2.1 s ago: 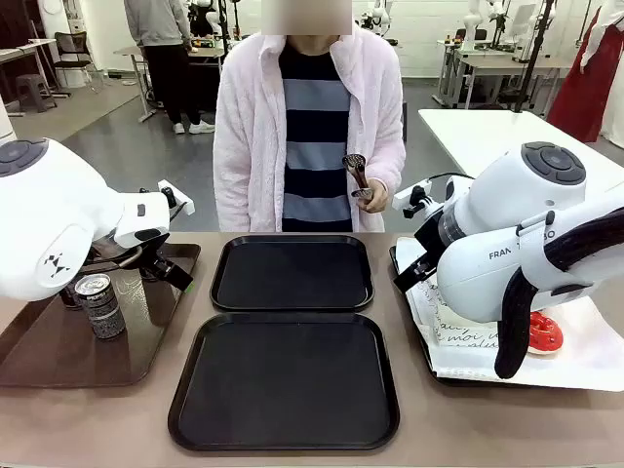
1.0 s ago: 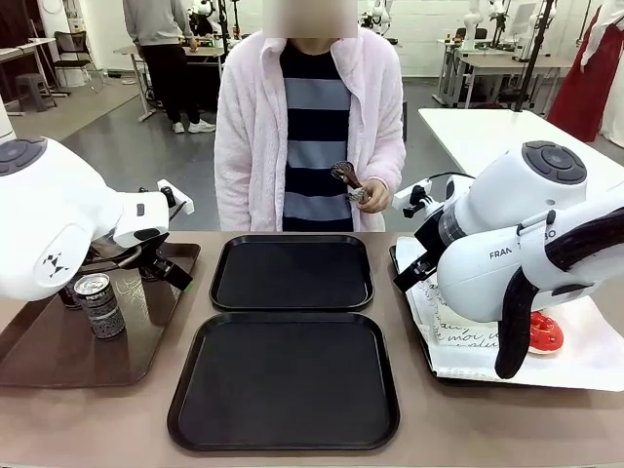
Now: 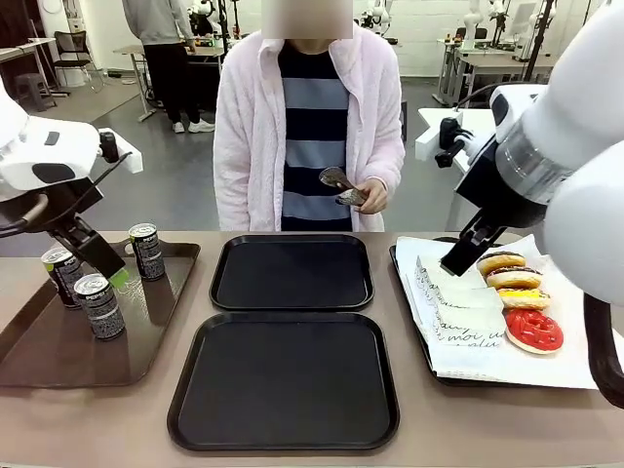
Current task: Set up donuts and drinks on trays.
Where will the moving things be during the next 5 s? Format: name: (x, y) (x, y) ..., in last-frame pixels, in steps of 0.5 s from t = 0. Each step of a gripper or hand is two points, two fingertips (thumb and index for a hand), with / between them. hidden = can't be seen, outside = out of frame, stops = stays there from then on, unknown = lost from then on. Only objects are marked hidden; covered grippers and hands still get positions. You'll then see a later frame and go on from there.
chocolate donut: (501, 264) (501, 264) (501, 264) (501, 264) (501, 264) (501, 264) (501, 264) (496, 249) (488, 223) (479, 197) (424, 192)
dark glazed sprinkled donut: (514, 279) (514, 279) (514, 279) (514, 279) (514, 279) (514, 279) (514, 279) (511, 279) (506, 280) (501, 281) (499, 282)
white paper holder with script: (445, 270) (445, 270) (445, 270) (445, 270) (445, 270) (445, 270) (445, 270) (444, 270) (444, 270) (443, 270) (393, 260)
metal tongs: (347, 188) (345, 189) (343, 191) (341, 193) (352, 197) (408, 202) (505, 208) (528, 208) (500, 205) (473, 201) (431, 198)
hand on the left: outside outside outside outside outside outside outside outside outside (418, 255)/(422, 262) (370, 242)/(372, 249)
hand on the right: (358, 188)/(353, 206) (355, 188)/(352, 208) (354, 190)/(351, 210) (353, 192)/(351, 211) (365, 193)/(365, 212) (419, 195)/(425, 212) (510, 199)/(521, 213) (527, 200)/(539, 213) (497, 199)/(504, 213) (466, 199)/(469, 213) (429, 196)/(429, 208)
robot's left gripper: (120, 281)/(86, 252) (117, 267)/(83, 257) (47, 206)/(46, 241) outside outside outside outside outside outside outside outside
robot's right gripper: (482, 228)/(448, 267) (489, 229)/(452, 250) (561, 239)/(555, 216) outside outside outside stops

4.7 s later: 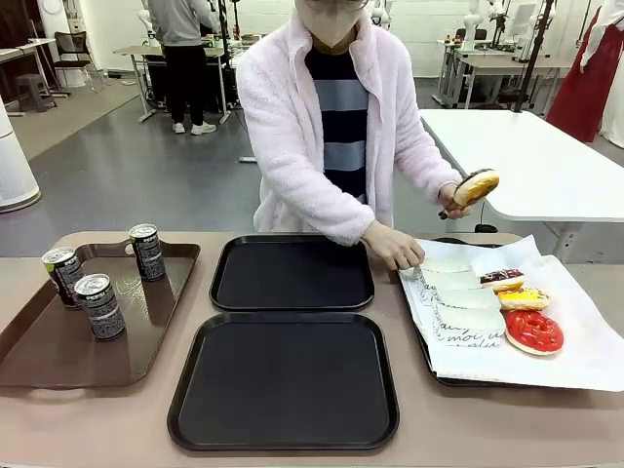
black Pepsi can: (99, 306) (99, 306) (99, 306) (99, 306) (99, 306) (99, 306) (99, 306) (95, 301) (91, 296) (85, 287) (79, 278)
chocolate donut: (476, 187) (390, 195) (310, 210) (305, 227) (326, 261) (330, 275) stops
white paper holder with script: (443, 270) (360, 253) (295, 238) (302, 241) (323, 272) (331, 285) stops
white paper holder with script: (451, 288) (451, 288) (451, 288) (451, 288) (451, 288) (451, 288) (451, 288) (451, 288) (451, 288) (411, 263) (360, 232)
metal tongs: (462, 200) (410, 197) (359, 199) (349, 200) (374, 189) (381, 185) (365, 189) (387, 189) (410, 188) (432, 187) (453, 187)
hand on the left: (418, 255)/(422, 262) (338, 234)/(339, 241) (276, 216)/(275, 223) (281, 221)/(282, 230) (302, 255)/(303, 266) (281, 226)/(283, 236) (251, 195)/(254, 202) (317, 214)/(321, 222) (384, 232)/(387, 243) (367, 226)/(373, 237) (329, 214)/(338, 226)
hand on the right: (453, 199)/(455, 213) (413, 193)/(411, 206) (369, 193)/(366, 203) (360, 195)/(358, 205) (381, 187)/(379, 203) (380, 188)/(376, 209) (356, 196)/(350, 211) (374, 193)/(370, 210) (391, 191)/(391, 209) (413, 189)/(414, 207) (436, 187)/(438, 205)
robot's left gripper: outside (26, 219)/outside (84, 254)/(26, 255) (108, 259)/(53, 260) (105, 265)/(51, 266) (123, 290)/(71, 291) (121, 297)/(73, 298) (115, 305)/(81, 306) (112, 299)/(79, 299) (98, 272)/(61, 270) (97, 275)/(60, 272)

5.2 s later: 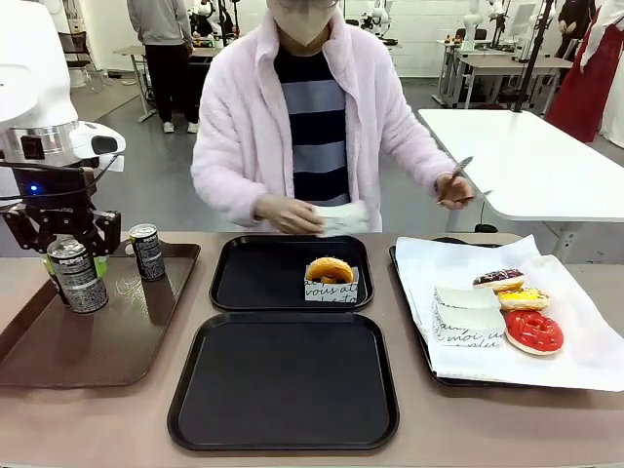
black Pepsi can: (77, 275) (150, 255) (191, 248) (204, 241) (228, 246) (194, 273) (134, 294) stops
dark glazed sprinkled donut: (499, 282) (499, 282) (496, 283) (446, 227) (321, 205) (296, 217) (311, 228) (324, 238) (327, 233) (321, 235) (335, 350)
white paper holder with script: (340, 219) (269, 215) (271, 214) (278, 223) (287, 227) (297, 230) (312, 239) (324, 249) (326, 245) (321, 249) (337, 365)
metal tongs: (462, 186) (512, 226) (527, 244) (470, 205) (362, 190) (353, 191) (387, 182) (393, 179) (393, 179) (388, 182) (396, 188)
hand on the left: (314, 209)/(325, 221) (248, 200)/(252, 216) (251, 200)/(253, 215) (256, 207)/(260, 224) (266, 215)/(269, 228) (273, 216)/(279, 230) (289, 224)/(296, 239) (301, 235)/(306, 249) (303, 230)/(308, 245) (294, 231)/(301, 249) (307, 339)/(309, 367)
hand on the right: (446, 186)/(448, 205) (507, 210)/(532, 225) (525, 226)/(546, 238) (475, 190)/(489, 200) (371, 182)/(373, 193) (354, 187)/(354, 200) (375, 183)/(372, 202) (380, 181)/(379, 201) (379, 180)/(380, 201) (373, 183)/(374, 203) (378, 187)/(379, 204)
robot's left gripper: (99, 274)/(62, 272) (173, 254)/(140, 250) (208, 248)/(178, 245) (217, 242)/(188, 241) (245, 237)/(219, 237) (198, 284)/(168, 279) (157, 292)/(125, 285) (154, 298)/(122, 290) stops

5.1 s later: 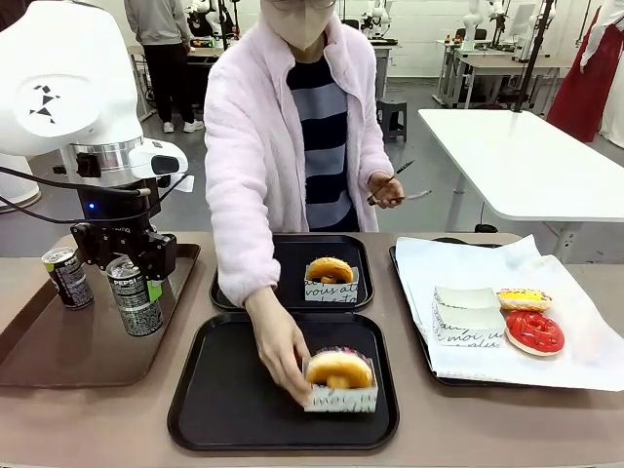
black Pepsi can: (135, 295) (135, 295) (156, 279) (198, 254) (220, 264) (227, 273) stops
white paper holder with script: (467, 305) (467, 305) (467, 305) (467, 305) (467, 305) (467, 305) (464, 302) (425, 252) (346, 216) (276, 210) (282, 208)
metal tongs: (398, 189) (390, 193) (371, 199) (361, 198) (374, 201) (399, 200) (416, 198) (420, 198) (446, 208) (496, 226) (552, 251)
hand on the left: (309, 361)/(310, 391) (273, 244)/(271, 256) (241, 203)/(239, 210) (243, 199)/(243, 206) (261, 197)/(259, 204) (353, 215)/(356, 224) (422, 257)/(428, 267) (405, 233)/(407, 245) (329, 199)/(332, 215) (256, 192)/(261, 210) (263, 191)/(268, 209)
hand on the right: (379, 187)/(380, 204) (374, 193)/(373, 211) (358, 197)/(355, 215) (351, 196)/(346, 214) (360, 197)/(357, 215) (382, 196)/(383, 213) (400, 191)/(400, 209) (405, 191)/(405, 209) (431, 201)/(440, 217) (480, 216)/(504, 229) (544, 234)/(575, 240)
robot's left gripper: (154, 298)/(122, 290) (154, 298)/(122, 290) (162, 293)/(131, 285) (220, 243)/(193, 237) (236, 272)/(212, 267) (246, 270)/(209, 261) (246, 270)/(208, 261) (251, 268)/(212, 257) (219, 285)/(175, 268) (159, 331)/(116, 308) (162, 323)/(119, 302)

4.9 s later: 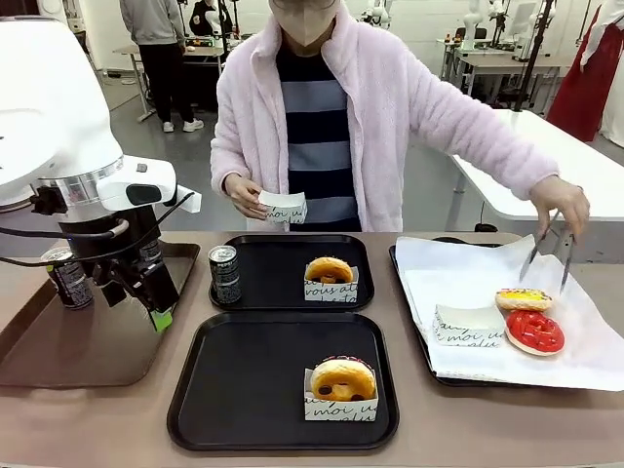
black Pepsi can: (67, 278) (67, 278) (67, 278) (67, 278) (67, 278) (67, 278) (66, 278) (65, 279) (57, 277) (27, 263) (16, 263)
yellow glazed donut: (523, 299) (522, 300) (476, 236) (357, 198) (293, 195) (285, 209) (304, 225) (318, 237) (329, 247) stops
white paper holder with script: (282, 208) (285, 211) (286, 215) (288, 216) (287, 216) (287, 220) (307, 236) (319, 246) (330, 254) stops
metal tongs: (553, 248) (549, 265) (495, 217) (394, 189) (341, 184) (361, 174) (377, 188) (371, 189) (369, 190) (388, 191) (410, 193)
hand on the left: (262, 191)/(267, 209) (265, 192)/(269, 213) (266, 197)/(270, 216) (267, 197)/(273, 216) (266, 196)/(271, 214) (265, 199)/(270, 216) (268, 206)/(272, 220) (251, 199)/(254, 211) (248, 194)/(252, 204) (305, 197)/(307, 207) (414, 276)/(427, 290)
hand on the right: (543, 231)/(575, 236) (546, 246)/(572, 255) (495, 205)/(514, 214) (403, 185)/(407, 195) (353, 181)/(350, 192) (363, 184)/(360, 202) (368, 189)/(363, 207) (361, 190)/(357, 208) (358, 191)/(354, 208) (372, 190)/(370, 208) (392, 184)/(390, 203)
robot's left gripper: (164, 326)/(121, 304) (63, 257)/(18, 253) outside outside (54, 234)/(12, 233) (81, 250)/(42, 247) (86, 266)/(48, 263) (84, 272)/(55, 269) (72, 274)/(61, 272) (51, 258)/(24, 252) (36, 257)/(8, 251)

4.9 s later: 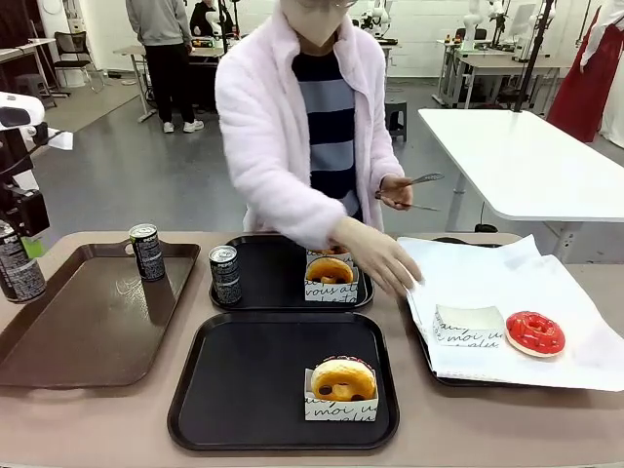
black Pepsi can: (15, 262) (21, 266) (39, 259) (129, 249) (199, 251) (229, 261) (228, 291) (222, 315) (137, 306) (133, 298) (176, 304)
red glazed donut: (534, 333) (534, 333) (534, 333) (541, 343) (507, 314) (357, 187) (320, 193) (308, 220) (329, 315) (333, 336) (332, 336)
white paper holder with script: (469, 327) (470, 326) (386, 238) (288, 194) (279, 198) (288, 207) (294, 210) (312, 238) (334, 327) (337, 346) (336, 346)
metal tongs: (408, 193) (422, 191) (462, 227) (509, 279) (493, 269) (388, 185) (367, 176) (377, 169) (397, 172) (397, 180) (381, 187)
hand on the left: (408, 267)/(421, 280) (440, 312)/(450, 330) (356, 222)/(365, 237) (264, 180)/(268, 196) (256, 183)/(259, 200) (264, 197)/(270, 209) (270, 201)/(276, 213) (284, 225)/(291, 241) (306, 304)/(309, 331) (295, 251)/(299, 266) outside
hand on the right: (390, 185)/(388, 204) (401, 180)/(399, 199) (439, 210)/(459, 226) (482, 256)/(507, 268) (475, 249)/(494, 264) (408, 184)/(410, 199) (390, 179)/(388, 192) (388, 176)/(385, 191) (398, 176)/(393, 192) (389, 181)/(384, 198) (370, 186)/(365, 203)
robot's left gripper: (34, 255)/(6, 248) (41, 259)/(13, 253) (64, 254)/(38, 247) (155, 246)/(134, 233) (221, 250)/(203, 235) (250, 258)/(232, 244) (255, 275)/(236, 262) (240, 317)/(223, 302) (159, 317)/(148, 296) (137, 300)/(125, 279) (215, 301)/(204, 282)

